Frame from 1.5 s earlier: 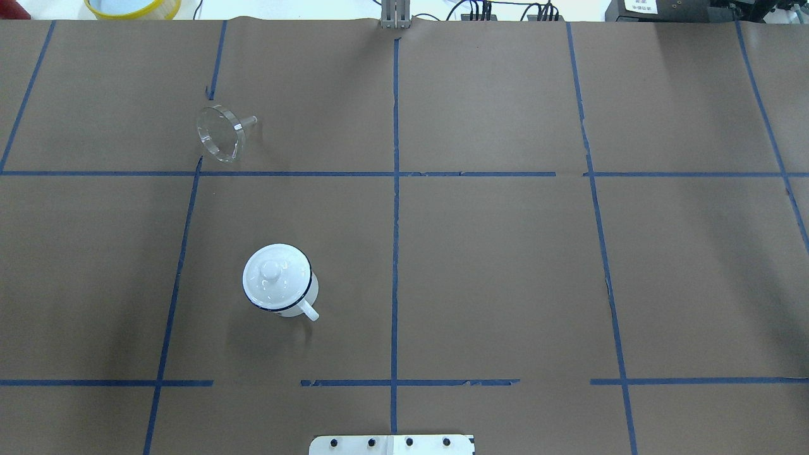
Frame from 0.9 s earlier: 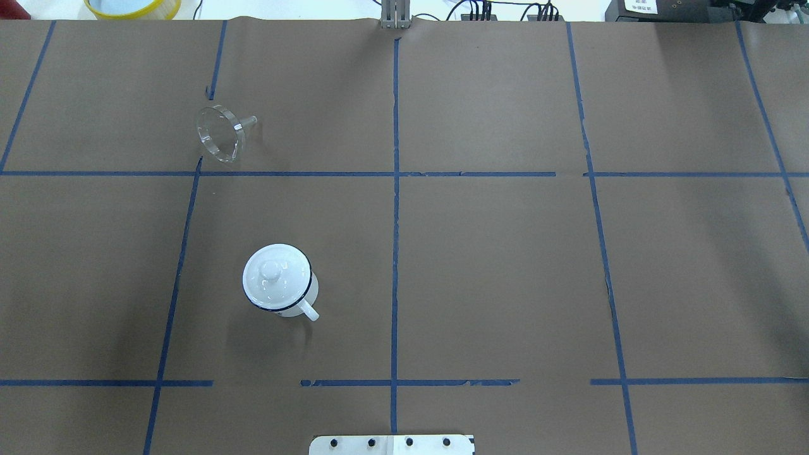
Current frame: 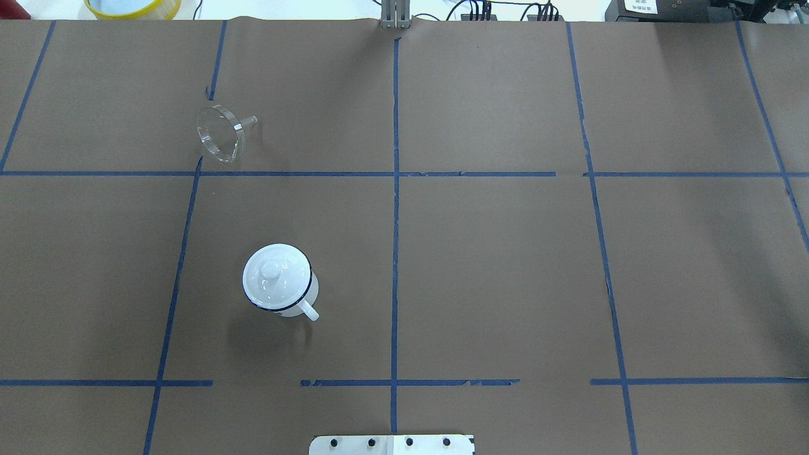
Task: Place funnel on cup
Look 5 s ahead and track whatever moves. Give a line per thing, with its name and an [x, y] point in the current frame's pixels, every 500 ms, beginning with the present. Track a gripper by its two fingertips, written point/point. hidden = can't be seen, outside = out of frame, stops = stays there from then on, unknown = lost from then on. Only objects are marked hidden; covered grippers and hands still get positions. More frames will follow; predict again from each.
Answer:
white round lid with knob: [277, 276] [277, 276] [277, 276] [277, 276] [277, 276] [277, 276] [276, 275] [267, 267] [258, 260] [242, 252] [194, 238]
robot's left gripper: outside outside/[63, 133] [84, 156]/[147, 161] [165, 188]/[225, 196] [226, 244]/[283, 242] [241, 260]/[296, 254] [246, 265]/[296, 259] [253, 266]/[291, 262] [262, 264]/[283, 262] [226, 233]/[249, 230] [178, 224]/[200, 224]

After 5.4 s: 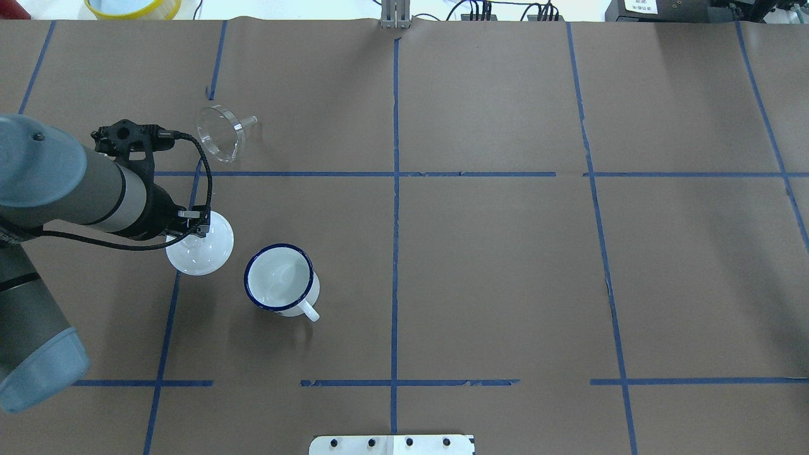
white round lid with knob: [200, 243] [209, 253] stops
clear funnel: [224, 131] [224, 131] [224, 131] [224, 131] [224, 131] [224, 131] [224, 131] [224, 131] [224, 130] [215, 116] [180, 94]
robot's left gripper: [183, 233]/[203, 232] [196, 244]/[214, 243] [196, 247]/[214, 247] [183, 246]/[225, 244] [181, 208]/[231, 195] [212, 153]/[250, 122] [216, 127]/[243, 91] [210, 124]/[235, 90] [221, 114]/[233, 97] [226, 87]/[228, 83] [184, 54]/[187, 50]

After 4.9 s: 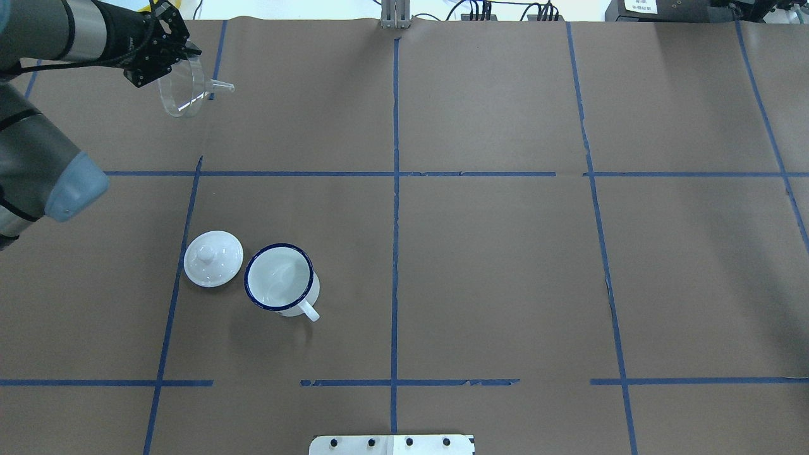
clear funnel: [187, 87] [160, 113] [206, 203] [226, 229] [243, 249] [260, 259] [276, 266] stops
robot's left gripper: [195, 57]/[198, 53] [170, 68]/[172, 64] [238, 171]/[241, 168] [263, 220]/[267, 219] [278, 232]/[281, 231] [295, 249]/[298, 248] [282, 258]/[315, 251] [272, 254]/[330, 242] [236, 185]/[298, 175] [127, 112]/[192, 112] outside

